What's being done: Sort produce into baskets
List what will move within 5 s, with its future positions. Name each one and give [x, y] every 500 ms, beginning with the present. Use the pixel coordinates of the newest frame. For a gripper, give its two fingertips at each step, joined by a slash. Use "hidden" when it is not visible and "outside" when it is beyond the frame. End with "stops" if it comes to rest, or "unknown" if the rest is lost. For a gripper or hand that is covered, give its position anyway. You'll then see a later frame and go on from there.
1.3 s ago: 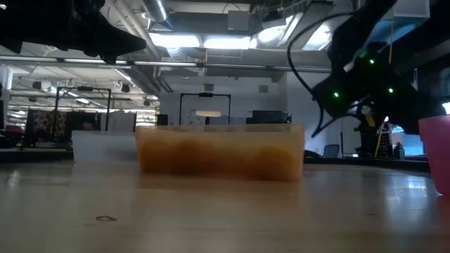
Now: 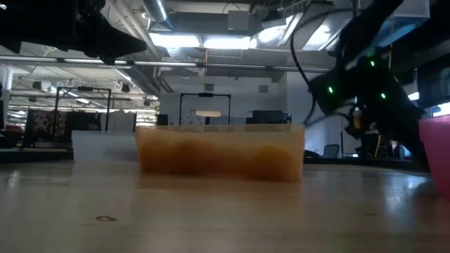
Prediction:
red chili pepper: hidden [343, 119] [234, 98] [197, 107] hidden hidden hidden hidden hidden hidden hidden
robot's left gripper: [146, 45]/[146, 44] [146, 39]/[146, 39] [145, 37]/[145, 36] [146, 39]/[145, 38] [146, 42]/[146, 41] [146, 44]/[146, 43] [146, 44]/[146, 44] [147, 45]/[147, 45] [140, 47]/[140, 47] [124, 62]/[124, 62] [122, 63]/[121, 63]
robot's right gripper: [434, 169]/[433, 167] [324, 111]/[327, 110] [229, 77]/[233, 78] [193, 81]/[197, 83] [175, 113]/[180, 114] [174, 116]/[184, 118] [182, 88]/[193, 89] [205, 72]/[206, 75] [240, 80]/[240, 80] [281, 76]/[280, 77] [315, 79]/[314, 81]

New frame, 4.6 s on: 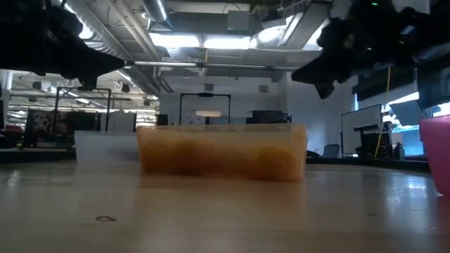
robot's left gripper: [123, 62]/[123, 62] [121, 67]/[121, 66] [120, 76]/[119, 75] stops
robot's right gripper: [289, 75]/[288, 77] [319, 83]/[319, 84] [336, 85]/[336, 86] [344, 75]/[343, 76] [350, 67]/[349, 68] [348, 75]/[347, 76] stops

